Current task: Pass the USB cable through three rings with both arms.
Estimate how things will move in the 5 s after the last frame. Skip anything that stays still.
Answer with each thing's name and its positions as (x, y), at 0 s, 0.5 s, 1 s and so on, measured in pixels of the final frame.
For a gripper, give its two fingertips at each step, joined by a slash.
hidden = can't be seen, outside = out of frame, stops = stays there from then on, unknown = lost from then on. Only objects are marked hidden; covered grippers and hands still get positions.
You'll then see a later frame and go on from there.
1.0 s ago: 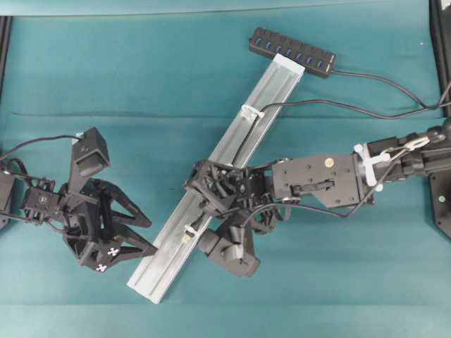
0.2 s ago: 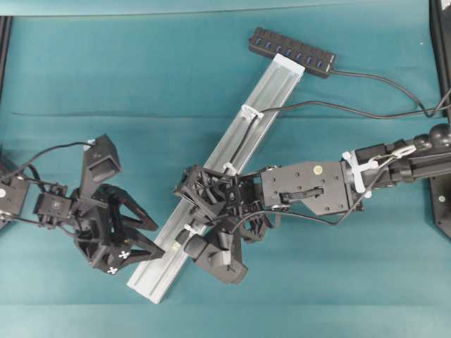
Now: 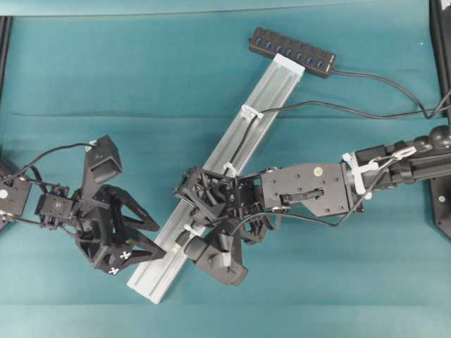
black USB cable: (326, 104) (326, 104) (326, 104) (326, 104) (326, 104) (326, 104) (325, 104) (319, 103) (305, 102) (290, 101) (280, 101)
robot's left gripper: (159, 225)/(167, 255) (172, 230)/(181, 260) (178, 233)/(189, 262) (183, 235)/(192, 260) (188, 239)/(190, 244) (188, 239)/(190, 243) (188, 238)/(189, 242) (184, 245)/(186, 248) (177, 249)/(178, 252) (157, 257)/(159, 260) (155, 260)/(156, 263)
robot's right gripper: (197, 220)/(193, 217) (195, 221)/(191, 218) (194, 222)/(190, 219) (194, 222)/(190, 218) (195, 222)/(191, 219) (195, 222)/(191, 218) (218, 230)/(186, 205) (216, 218)/(186, 191) (225, 211)/(197, 182) (233, 206)/(205, 176) (232, 206)/(204, 176)

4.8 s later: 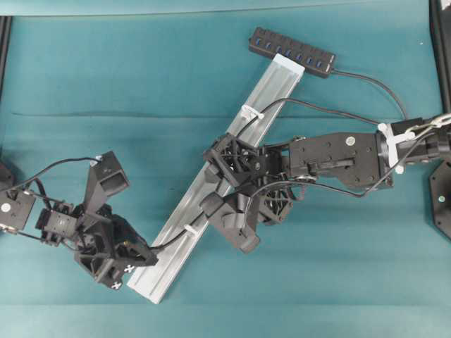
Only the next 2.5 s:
robot's left gripper: (156, 258)/(157, 261) (148, 267)/(149, 270) (147, 267)/(148, 271) (141, 253)/(151, 286) (143, 249)/(149, 288) (146, 205)/(141, 253)
robot's right gripper: (232, 206)/(204, 176) (233, 206)/(206, 176) (232, 207)/(205, 177) (226, 211)/(202, 177) (219, 218)/(202, 178) (213, 202)/(204, 154)

